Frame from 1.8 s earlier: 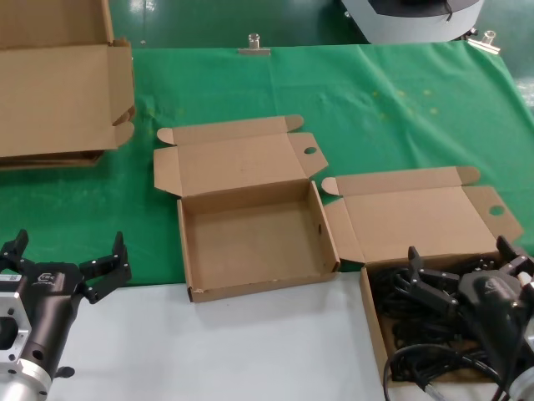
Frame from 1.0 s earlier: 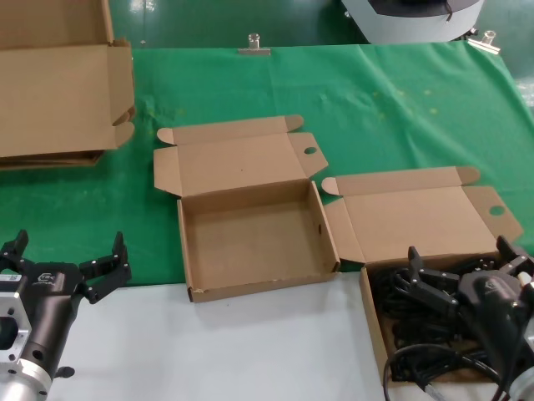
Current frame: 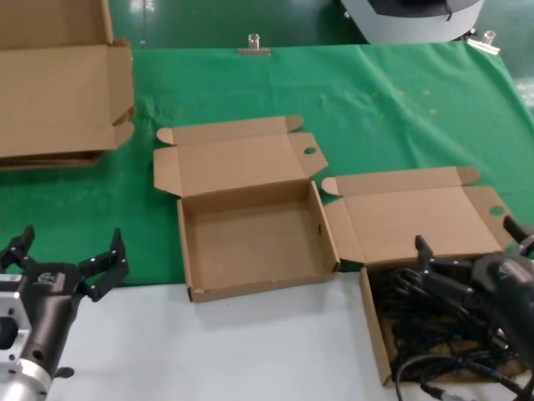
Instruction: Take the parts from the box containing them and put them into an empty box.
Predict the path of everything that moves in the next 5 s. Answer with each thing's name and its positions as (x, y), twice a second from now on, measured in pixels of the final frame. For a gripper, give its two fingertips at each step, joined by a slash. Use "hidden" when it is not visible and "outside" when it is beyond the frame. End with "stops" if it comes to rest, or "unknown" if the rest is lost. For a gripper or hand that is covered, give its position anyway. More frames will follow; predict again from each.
bundled black power cord: (454, 306) (454, 306) (454, 306) (454, 306) (454, 306) (454, 306) (454, 306) (454, 305) (456, 296) (451, 274) (408, 238)
robot's left gripper: (43, 245)/(125, 248) (57, 240)/(116, 242) (73, 237)/(104, 238) (83, 236)/(95, 236) stops
robot's right gripper: (426, 236)/(511, 217) (441, 215)/(517, 172) (461, 270)/(509, 200) (474, 322)/(496, 239) (467, 335)/(482, 253) (451, 335)/(465, 255) (450, 327)/(463, 252) (445, 316)/(455, 261) (442, 302)/(448, 269) (442, 275)/(445, 261) (419, 232)/(421, 218)

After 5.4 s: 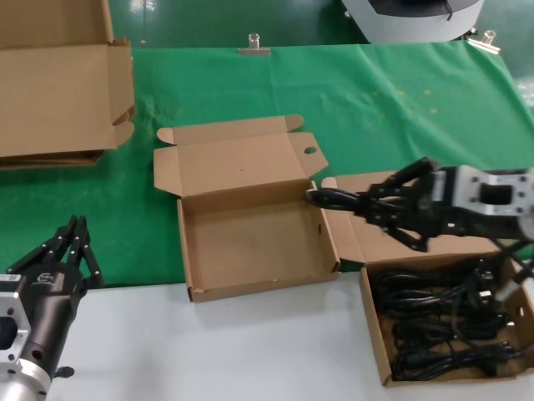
bundled black power cord: (366, 206) (293, 202) (265, 218) (258, 222) (257, 225) (258, 238) (259, 251) stops
robot's left gripper: (85, 236)/(93, 236) (85, 236)/(93, 236) (85, 236)/(93, 236) (85, 236)/(93, 236) (85, 236)/(93, 236) (85, 236)/(93, 236) (85, 236)/(93, 236) (84, 236)/(94, 236) (76, 236)/(101, 237) (64, 238)/(111, 240) (46, 244)/(124, 247)
robot's right gripper: (361, 208)/(363, 193) (289, 202)/(290, 188) (253, 220)/(254, 207) (248, 220)/(249, 208) (249, 224)/(250, 209) (255, 220)/(259, 190) (290, 198)/(306, 143) (309, 196)/(337, 123) (299, 204)/(340, 129) (301, 207)/(358, 141) (321, 211)/(391, 159)

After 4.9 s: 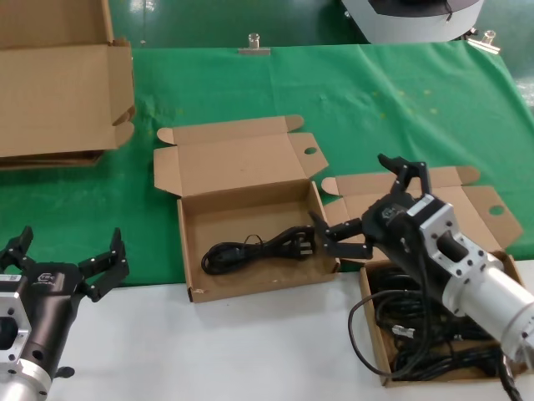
robot's left gripper: (49, 242)/(122, 245) (40, 246)/(128, 250) stops
robot's right gripper: (316, 209)/(383, 155) (350, 218)/(427, 181) (396, 237)/(480, 219) (414, 246)/(499, 235) stops

